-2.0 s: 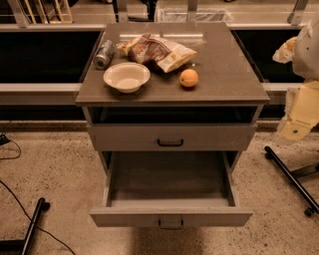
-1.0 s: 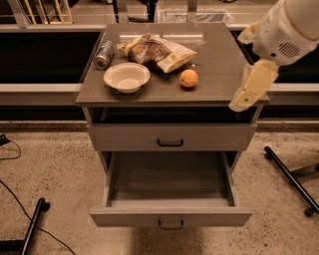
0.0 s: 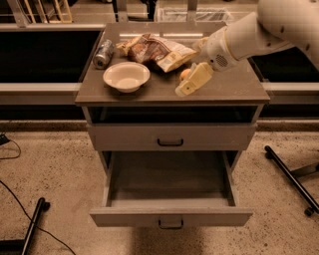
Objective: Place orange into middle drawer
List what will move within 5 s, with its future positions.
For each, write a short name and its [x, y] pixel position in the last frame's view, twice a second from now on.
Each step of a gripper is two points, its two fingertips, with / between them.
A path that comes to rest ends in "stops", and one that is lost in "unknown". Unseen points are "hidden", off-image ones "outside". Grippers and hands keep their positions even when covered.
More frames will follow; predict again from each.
orange: [189, 78] [189, 78] [189, 78] [189, 78] [189, 78] [189, 77] [189, 76] [197, 84] [206, 92] [219, 127] [222, 141]
robot gripper: [178, 93]/[193, 46] [165, 89]/[183, 51] [163, 88]/[182, 53] [167, 90]/[186, 57] [169, 93]/[188, 61] [174, 88]/[187, 64] [178, 82]/[186, 68] [186, 92]/[191, 76] [193, 102]/[196, 85] [208, 136]/[208, 121] [212, 150]/[211, 135]

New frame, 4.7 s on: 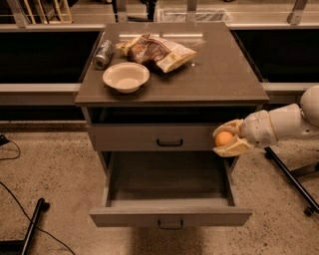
orange: [225, 140] [220, 141] [212, 150] [201, 163] [194, 171] [188, 177] [184, 181] [180, 184] [179, 184] stops
robot gripper: [215, 150]/[214, 134] [210, 151]/[209, 135] [202, 159]/[202, 144] [192, 171]/[192, 157] [185, 179]/[186, 165] [180, 184]/[181, 171] [176, 189]/[177, 176] [173, 191]/[174, 178] [172, 191]/[173, 178] stops

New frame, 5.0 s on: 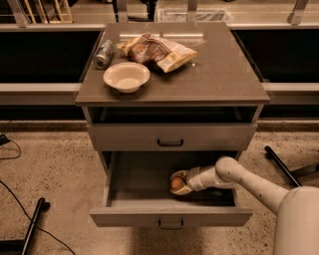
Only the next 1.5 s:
robot gripper: [171, 191]/[171, 178] [171, 190]/[171, 177] [172, 195]/[173, 171] [173, 201]/[175, 165]

